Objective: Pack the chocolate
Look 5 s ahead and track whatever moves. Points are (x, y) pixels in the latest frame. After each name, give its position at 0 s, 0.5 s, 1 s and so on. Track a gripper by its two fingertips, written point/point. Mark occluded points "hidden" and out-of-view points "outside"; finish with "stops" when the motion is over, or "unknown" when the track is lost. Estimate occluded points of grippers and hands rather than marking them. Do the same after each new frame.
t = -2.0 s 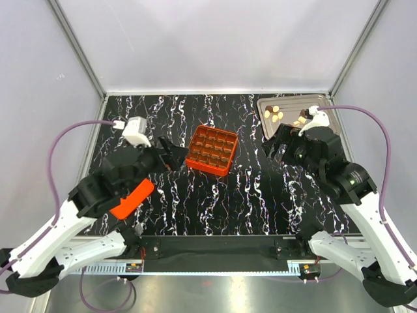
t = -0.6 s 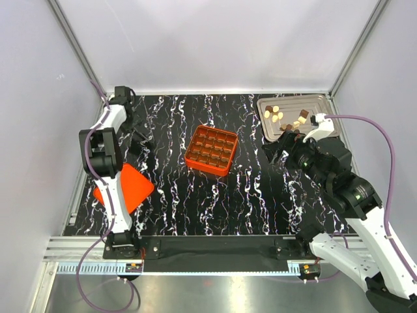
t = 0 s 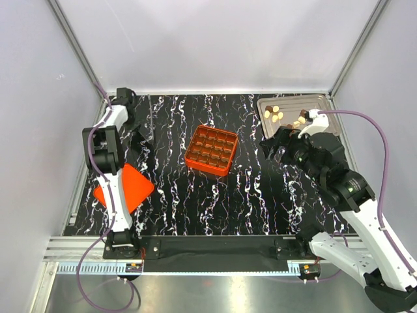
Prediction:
metal tongs: (145, 121) (202, 97) (265, 159) (271, 169) (265, 176) (262, 181) stops
robot's left gripper: (136, 130)/(136, 130) (190, 104)/(190, 104) (252, 170)/(252, 170) (260, 171)/(260, 171) (254, 174)/(254, 174) (248, 177)/(260, 177) (210, 144)/(230, 138) (169, 163)/(189, 163) (170, 169)/(190, 169) stops
robot's right gripper: (262, 142)/(284, 143) (279, 123)/(304, 128) (308, 138)/(333, 149) (306, 147)/(331, 157) (304, 154)/(328, 165) (304, 155)/(328, 165) (278, 154)/(301, 165) (253, 172)/(272, 184) (249, 175)/(267, 185) (251, 184)/(270, 191) (249, 181)/(268, 187)

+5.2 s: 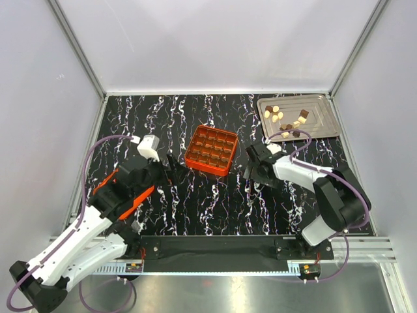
metal tongs: (262, 181) (257, 179) (259, 175) (263, 166) (273, 152) (293, 130) (306, 115) (305, 116) (304, 120) (305, 116) (268, 113)
dark square chocolate: (304, 113) (304, 113) (304, 113) (304, 113) (304, 113) hidden hidden hidden hidden hidden (240, 102)
robot's left gripper: (168, 168)/(188, 169) (166, 164)/(186, 165) (166, 164)/(185, 165) (168, 166)/(188, 167) (171, 167)/(190, 168) (175, 166)/(195, 167) (178, 164)/(198, 165) (178, 164)/(198, 165) (179, 163)/(199, 165) (179, 162)/(199, 163) (171, 161)/(192, 162)
robot's right gripper: (250, 179)/(268, 185) (250, 178)/(267, 185) (252, 182)/(266, 187) (257, 167)/(272, 170) (261, 151)/(276, 152) (289, 125)/(299, 127) (305, 116)/(315, 118) (300, 117)/(310, 119) (300, 119)/(308, 122) (300, 117)/(307, 119) (272, 108)/(279, 109)

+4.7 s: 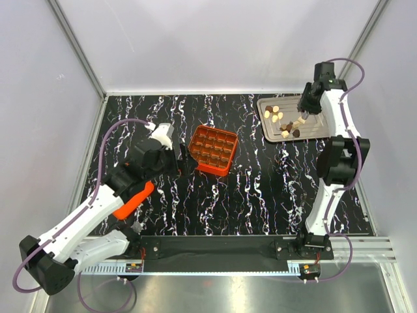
metal tongs: (308, 108) (250, 116) (237, 140) (241, 141) (242, 138) (267, 123) (293, 118) (299, 124) (297, 127) (297, 127) (291, 121)
dark square chocolate: hidden (239, 104) (229, 130) (232, 134) (230, 139) stops
robot's left gripper: (177, 161)/(197, 163) (169, 162)/(190, 163) stops
robot's right gripper: (300, 111)/(306, 113) (245, 121)/(252, 122) (234, 144)/(241, 144) (238, 146)/(246, 146) (238, 143)/(248, 143) (259, 117)/(269, 117) (291, 124)/(301, 125) (293, 128)/(302, 131) (292, 131)/(300, 133) (293, 130)/(299, 132) (293, 125)/(298, 127)

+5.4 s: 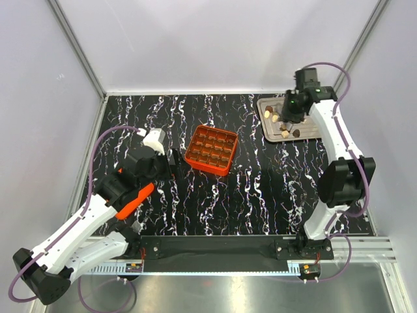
metal tongs: (285, 117) (242, 126) (239, 136) (238, 140) (251, 129) (279, 118) (300, 121) (302, 121) (300, 125) (300, 125) (283, 122)
white chocolate piece: hidden (226, 116) (222, 126) (222, 134) (221, 138) stops
robot's right gripper: (279, 120)/(284, 121) (242, 132)/(247, 133) (237, 141)/(241, 142) (237, 143)/(242, 144) (238, 134)/(245, 135) (290, 118)/(300, 120) (296, 125)/(307, 128) (298, 122)/(308, 126) (296, 127)/(305, 130) (297, 128)/(304, 130) (292, 121)/(298, 124)

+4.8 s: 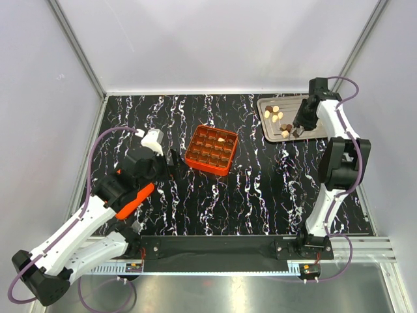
metal tongs: (300, 125) (256, 117) (226, 132) (224, 138) (232, 139) (256, 136) (281, 132) (289, 132) (288, 135) (288, 137) (288, 139)
white chocolate piece: hidden hidden (214, 121) (213, 129) (212, 134) (212, 135) stops
robot's right gripper: (296, 127)/(302, 130) (256, 120)/(262, 121) (223, 138)/(229, 138) (221, 144)/(228, 144) (221, 140)/(230, 140) (263, 121)/(273, 122) (286, 135)/(296, 137) (284, 136)/(293, 138) (285, 140)/(294, 142) stops

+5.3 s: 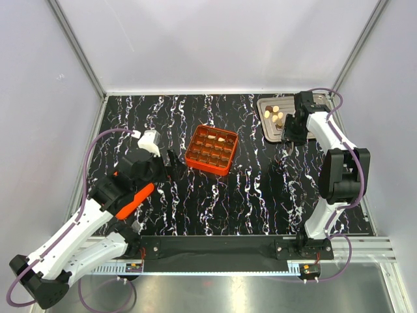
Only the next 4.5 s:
metal tongs: (287, 140) (288, 139) (278, 132) (242, 124) (213, 130) (213, 138) (218, 129) (249, 126) (290, 131) (289, 131)
white chocolate piece: hidden hidden hidden hidden (202, 119) (203, 132) stops
robot's right gripper: (284, 143)/(293, 145) (284, 144)/(291, 146) (284, 135)/(291, 137) (232, 121)/(237, 121) (212, 137)/(218, 137) (211, 144)/(219, 143) (210, 130)/(219, 129) (251, 127)/(261, 127) (287, 135)/(297, 137) (285, 134)/(294, 135)

